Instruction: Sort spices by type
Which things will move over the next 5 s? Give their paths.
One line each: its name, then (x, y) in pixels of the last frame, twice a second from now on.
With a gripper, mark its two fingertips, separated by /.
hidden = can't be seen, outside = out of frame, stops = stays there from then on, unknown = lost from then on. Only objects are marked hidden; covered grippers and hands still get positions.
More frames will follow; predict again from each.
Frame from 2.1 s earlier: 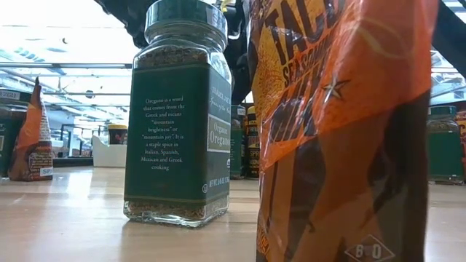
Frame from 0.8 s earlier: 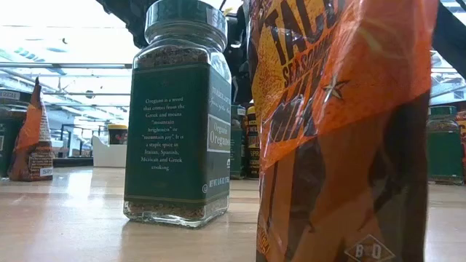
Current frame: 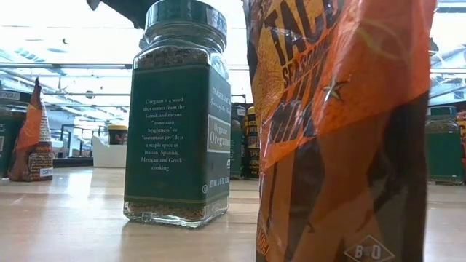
left gripper: (197, 51)/(211, 51) (189, 72)/(227, 69) (177, 103)/(225, 99) (170, 121)/(217, 118) (169, 129)/(214, 127) (168, 135)/(211, 135) (171, 135)/(208, 135) (171, 127)/(204, 127) (171, 119)/(201, 119) (170, 121)/(199, 121) (167, 128)/(197, 128)

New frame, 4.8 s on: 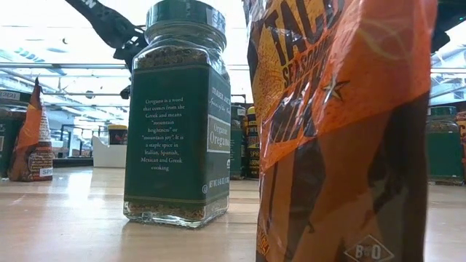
left gripper: (167, 127)/(197, 127) (167, 130)/(197, 130) (167, 130)/(197, 130) (167, 130)/(196, 130) (166, 131)/(195, 131) (163, 137)/(194, 137) (160, 136)/(198, 136) (160, 132)/(202, 132) (162, 116)/(206, 116) (168, 90)/(212, 90) (180, 74)/(221, 66)

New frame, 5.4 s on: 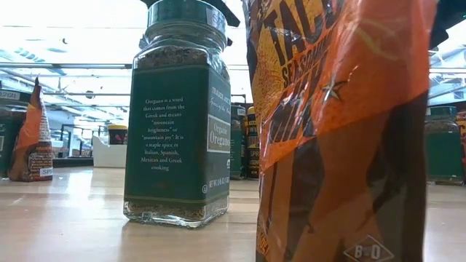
left gripper: (193, 65)/(229, 47) (258, 69)/(306, 65) (258, 98)/(309, 95) (254, 112)/(305, 111) (250, 126)/(301, 126) (247, 133)/(297, 133) (245, 139)/(294, 139) (244, 142)/(290, 142) (245, 142)/(285, 142) (247, 141)/(284, 141) (259, 115)/(296, 115)

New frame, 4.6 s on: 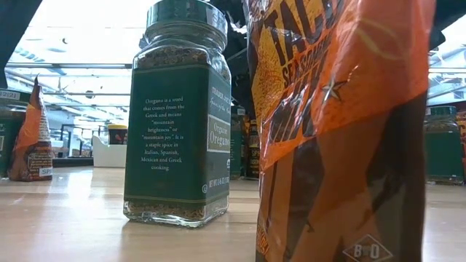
left gripper: (248, 140)/(284, 140) (262, 109)/(299, 109) (234, 108)/(269, 108) (206, 107)/(240, 107) (178, 106)/(211, 106) (167, 120)/(200, 120) (160, 130)/(191, 130) (154, 137)/(184, 137) (151, 140)/(182, 140) (149, 139)/(183, 139) (149, 133)/(192, 133)

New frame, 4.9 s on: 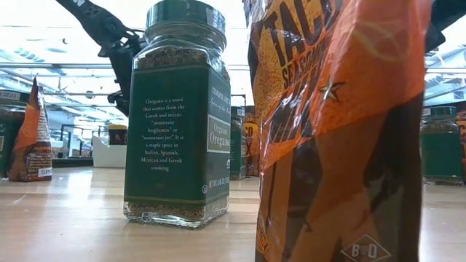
glass spice jar with green label: (229, 143) (229, 143) (229, 143) (229, 143) (229, 143) (229, 143) (229, 143) (229, 143) (238, 87) (241, 49) (221, 73)
left gripper: (146, 138)/(189, 138) (160, 113)/(204, 113) (175, 69)/(218, 65) (189, 73)/(240, 64) (197, 109)/(248, 103) (200, 122)/(245, 116) (208, 127)/(242, 122) (210, 127)/(242, 124) (217, 76)/(250, 69) (217, 42)/(252, 33) (199, 65)/(233, 60)

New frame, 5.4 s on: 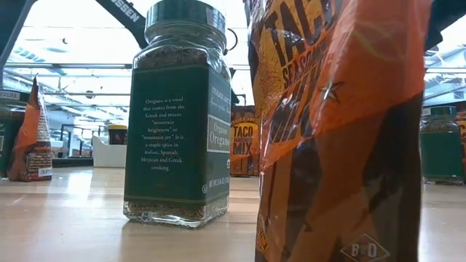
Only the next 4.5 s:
left gripper: (193, 73)/(226, 67) (181, 97)/(217, 93) (173, 116)/(209, 113) (168, 124)/(206, 121) (164, 128)/(205, 126) (160, 131)/(204, 131) (153, 131)/(215, 131) (153, 109)/(215, 109) (161, 78)/(215, 78) (166, 57)/(215, 57)

